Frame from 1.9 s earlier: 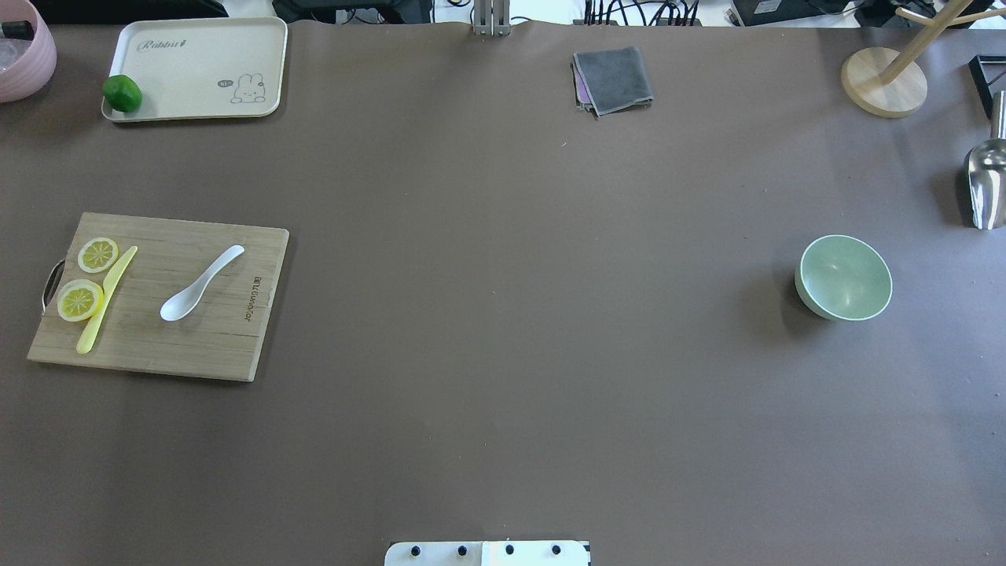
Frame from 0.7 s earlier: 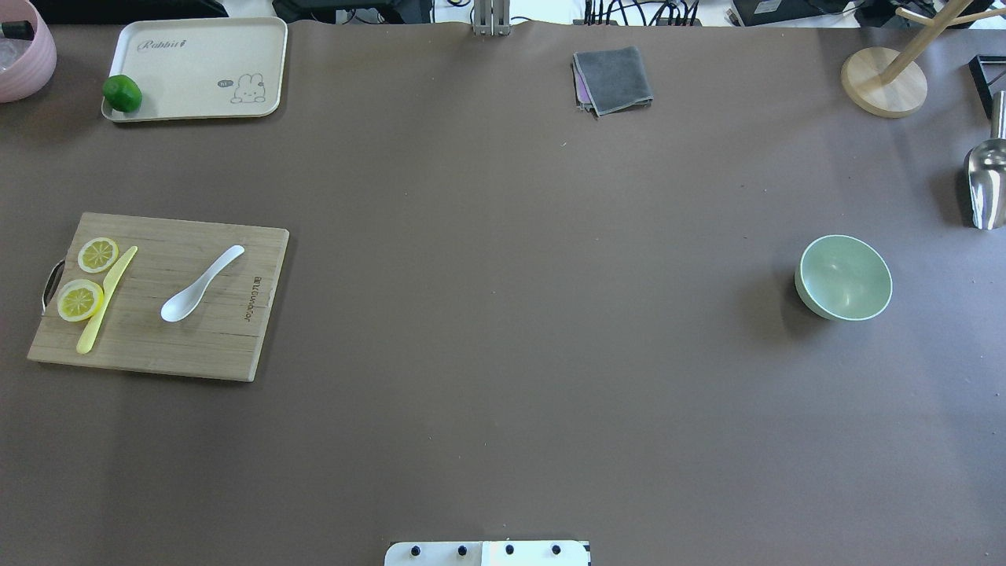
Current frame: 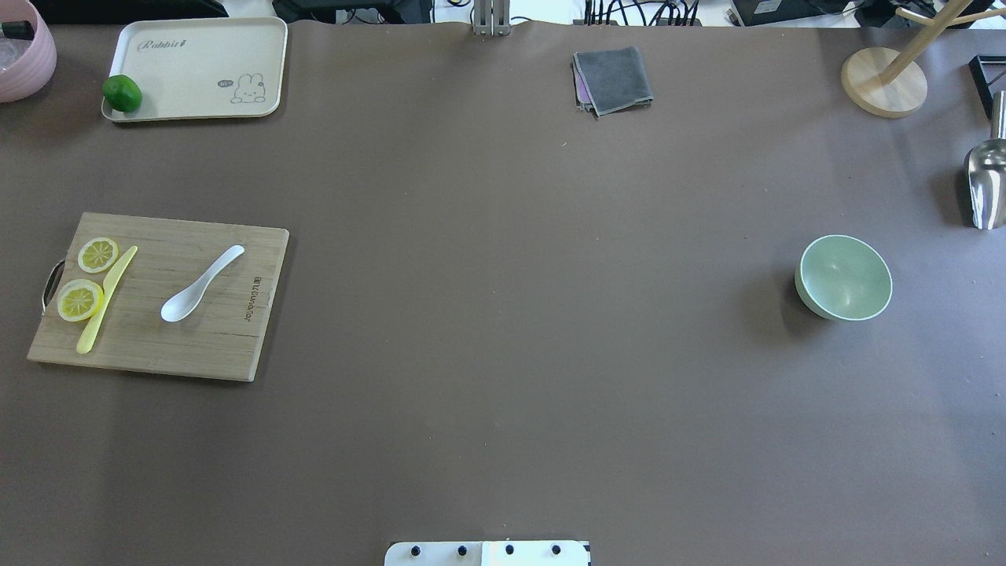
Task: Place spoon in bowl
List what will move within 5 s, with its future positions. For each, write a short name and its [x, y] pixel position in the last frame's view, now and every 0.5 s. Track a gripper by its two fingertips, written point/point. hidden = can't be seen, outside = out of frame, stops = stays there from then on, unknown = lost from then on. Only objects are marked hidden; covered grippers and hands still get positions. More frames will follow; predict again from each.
robot's right gripper: outside outside outside outside outside [970, 256]/outside [923, 278]/[975, 272] [897, 267]/[946, 263] [876, 278]/[925, 275] [858, 297]/[906, 292] [853, 295]/[888, 294]

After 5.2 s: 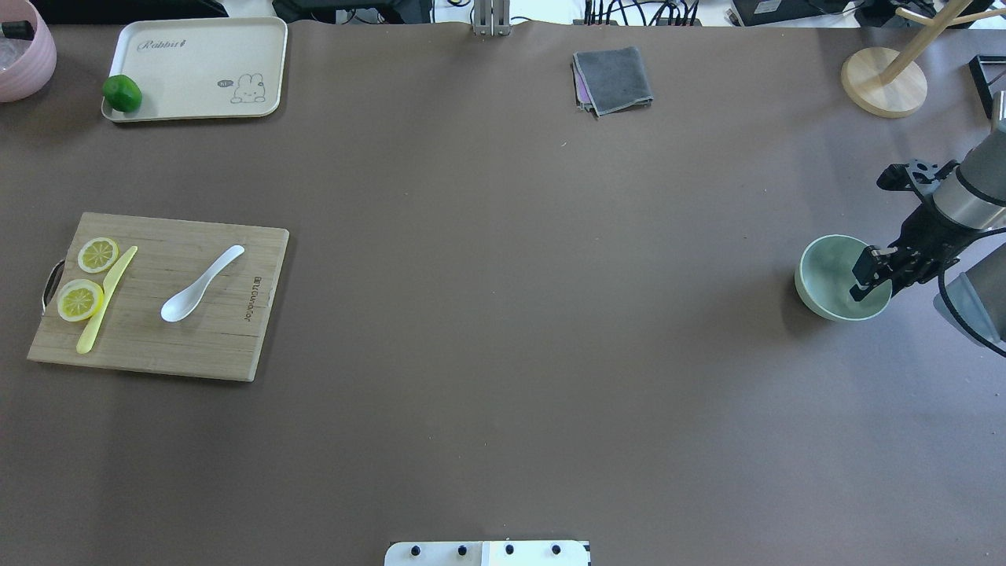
pale green bowl: [844, 278] [841, 271] [800, 245] [684, 239] [656, 240] [536, 264] [486, 269] [479, 272] stops
robot's left gripper: outside outside outside outside outside outside outside/[21, 238] outside/[30, 236] [17, 234]/[65, 233] [96, 234]/[142, 243] [181, 243]/[220, 266]
robot's right gripper: [854, 296]/[878, 296] [873, 288]/[876, 289] [827, 265]/[829, 266] [715, 256]/[718, 257] [636, 265]/[639, 265] [564, 287]/[567, 288] [524, 287]/[527, 288] [517, 296]/[519, 297] [504, 284]/[539, 296] [527, 250]/[580, 270] [576, 237]/[627, 257]

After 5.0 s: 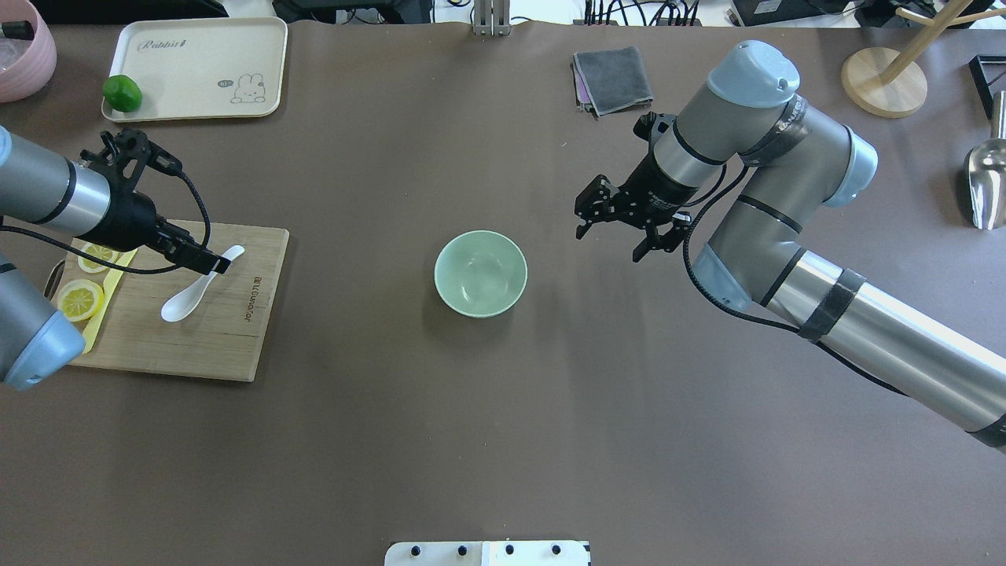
white soup spoon: [198, 288] [198, 288] [198, 288] [198, 288] [198, 288] [198, 288] [200, 289] [204, 291] [204, 293] [217, 288] [282, 275]
robot's left gripper: [185, 243]/[223, 267] [192, 235]/[224, 270] [189, 242]/[221, 275] [190, 248]/[223, 281] [197, 260]/[227, 291] [205, 268]/[230, 295] [210, 276]/[229, 297] [215, 284]/[223, 292] [213, 291]/[216, 293] [229, 282]/[231, 284] [288, 263]/[291, 263]
robot's right gripper: [578, 236]/[630, 256] [617, 230]/[668, 250] [642, 228]/[692, 246] [644, 234]/[694, 250] [641, 238]/[692, 254] [641, 239]/[691, 255] [641, 239]/[691, 255] [640, 238]/[691, 254] [643, 234]/[693, 251] [646, 227]/[696, 244] [653, 223]/[704, 241]

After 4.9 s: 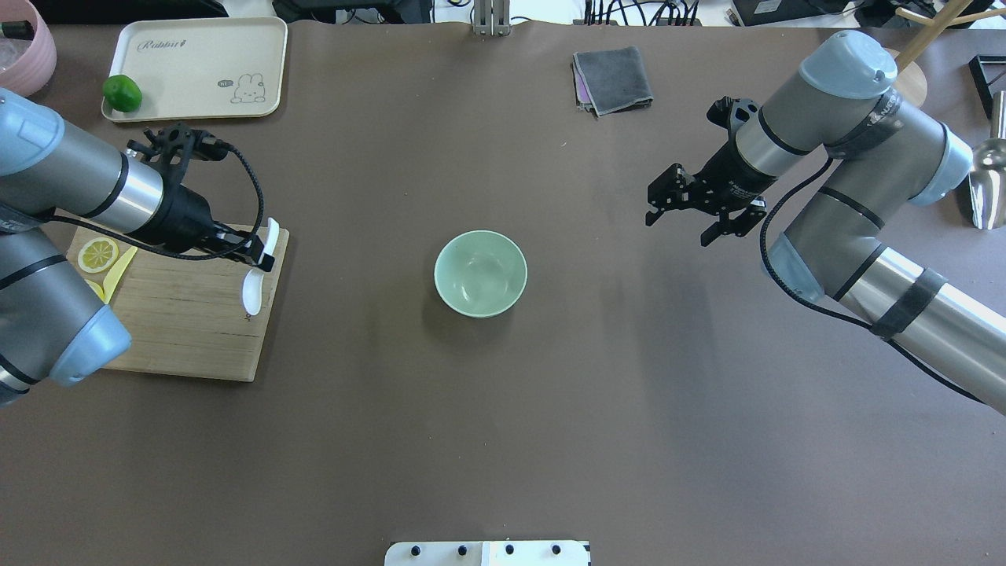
white soup spoon: [259, 270] [373, 292] [437, 270] [448, 222] [464, 243] [473, 259] stops
robot's left gripper: [271, 265]/[274, 266] [368, 283]/[371, 282] [435, 266]/[438, 265] [445, 212]/[448, 210] [457, 229]/[460, 228] [469, 248]/[472, 246] [443, 261]/[483, 239] [376, 223]/[421, 197] [242, 147]/[301, 139] [80, 157]/[150, 160] outside
robot's right gripper: [651, 223]/[701, 240] [667, 225]/[717, 244] [677, 230]/[728, 249] [678, 235]/[729, 253] [678, 234]/[729, 252] [680, 232]/[731, 250] [681, 230]/[732, 248] [711, 211]/[763, 228] [789, 205]/[850, 201] [904, 226]/[964, 205] outside

